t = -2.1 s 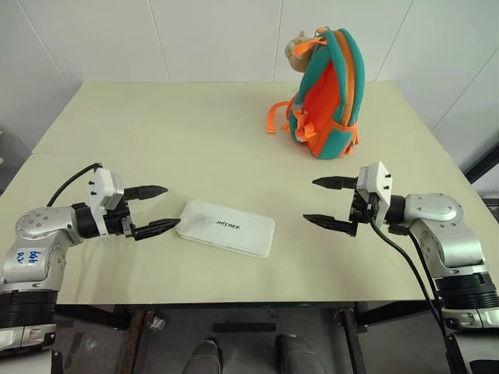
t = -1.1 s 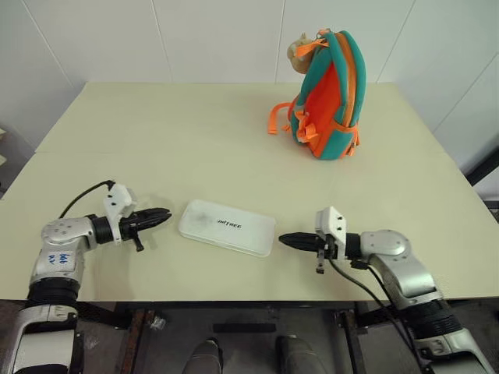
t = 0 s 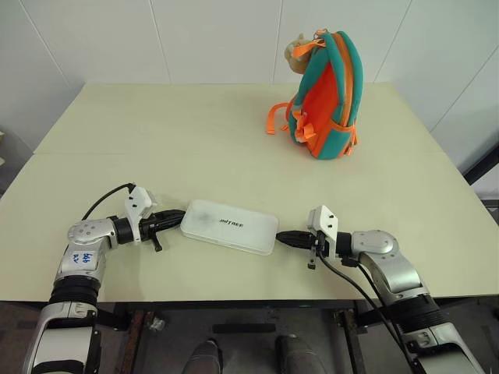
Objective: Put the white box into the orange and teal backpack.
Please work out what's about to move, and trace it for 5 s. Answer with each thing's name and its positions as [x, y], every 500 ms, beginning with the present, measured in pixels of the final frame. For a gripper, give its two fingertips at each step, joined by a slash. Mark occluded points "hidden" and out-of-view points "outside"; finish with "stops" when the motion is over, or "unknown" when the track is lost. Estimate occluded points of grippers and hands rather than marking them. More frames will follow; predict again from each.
white box: [229, 227] [246, 224] [260, 225] [259, 226] [259, 226] [259, 226] [258, 224] [255, 222] [251, 219] [234, 213] [209, 212]
left gripper: [186, 212]/[187, 215] [199, 220]/[200, 224] [212, 223]/[213, 227] [199, 217]/[206, 229] [194, 216]/[201, 228] [215, 219]/[210, 224] [229, 215]/[222, 221] [238, 217]/[232, 221] [233, 218]/[229, 220] [215, 213]/[212, 216] [192, 214]/[190, 217]
right gripper: [276, 235]/[276, 238] [293, 223]/[293, 225] [306, 220]/[306, 223] [314, 213]/[313, 228] [325, 209]/[321, 236] [314, 216]/[313, 243] [304, 213]/[301, 240] [301, 217]/[298, 246] [308, 217]/[304, 244] [329, 171]/[318, 191] [351, 99]/[330, 108]

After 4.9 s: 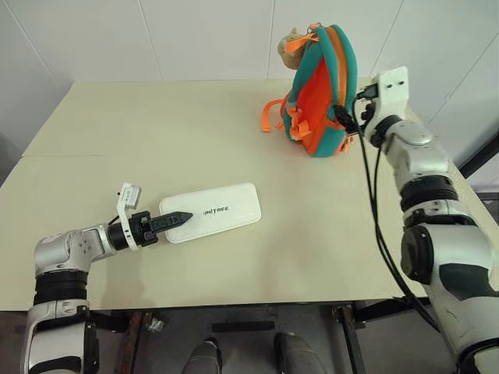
white box: [211, 213] [211, 210] [219, 206] [226, 205] [228, 206] [229, 206] [232, 205] [228, 203] [221, 204] [205, 199] [188, 201]
orange and teal backpack: [321, 94] [318, 95] [323, 98] [349, 113] [388, 143] [394, 148] [392, 148] [392, 148] [395, 143] [372, 142] [322, 180]
beige plush hamster keychain: [294, 51] [290, 52] [289, 56] [305, 73] [339, 101] [343, 105] [342, 105] [342, 105] [347, 100] [313, 115] [274, 177]
left gripper: [193, 214]/[191, 217] [194, 213]/[191, 216] [202, 209]/[199, 212] [209, 207]/[206, 210] [211, 208]/[208, 211] [212, 208]/[209, 211] [215, 207]/[211, 210] [211, 205]/[208, 208] [204, 206]/[202, 210] [189, 203]/[187, 206] [172, 205]/[170, 208]
right gripper: [355, 98]/[334, 107] [344, 104]/[326, 111] [347, 112]/[338, 116] [377, 132]/[373, 136] [421, 171]/[418, 175] [439, 172]/[416, 188] [425, 188]/[401, 209] [378, 157]/[350, 174] [349, 133]/[322, 143] [305, 132]/[296, 136] [293, 211]/[292, 218]

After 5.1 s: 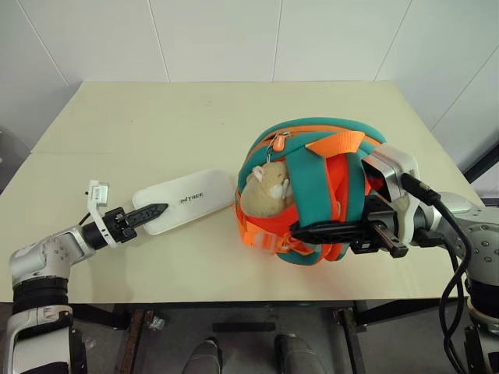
white box: [185, 201] [188, 182] [206, 168] [246, 169] hidden hidden hidden hidden hidden hidden hidden
beige plush hamster keychain: [266, 189] [265, 184] [262, 182] [257, 183] [253, 182] [256, 184] [260, 186] [274, 184] [246, 169] [228, 184] [224, 210]
left gripper: [168, 205]/[167, 208] [169, 189]/[167, 194] [184, 178]/[181, 181] [239, 175]/[235, 173] [285, 166]/[285, 171] [264, 166]/[262, 189] [242, 167]/[239, 207] [270, 164]/[274, 209] [235, 154]/[241, 180] [218, 171]/[225, 193] [216, 200]/[223, 218]
right gripper: [290, 227]/[292, 235] [289, 220]/[292, 227] [284, 217]/[287, 223] [283, 221]/[285, 226] [278, 223]/[280, 228] [281, 222]/[283, 227] stops

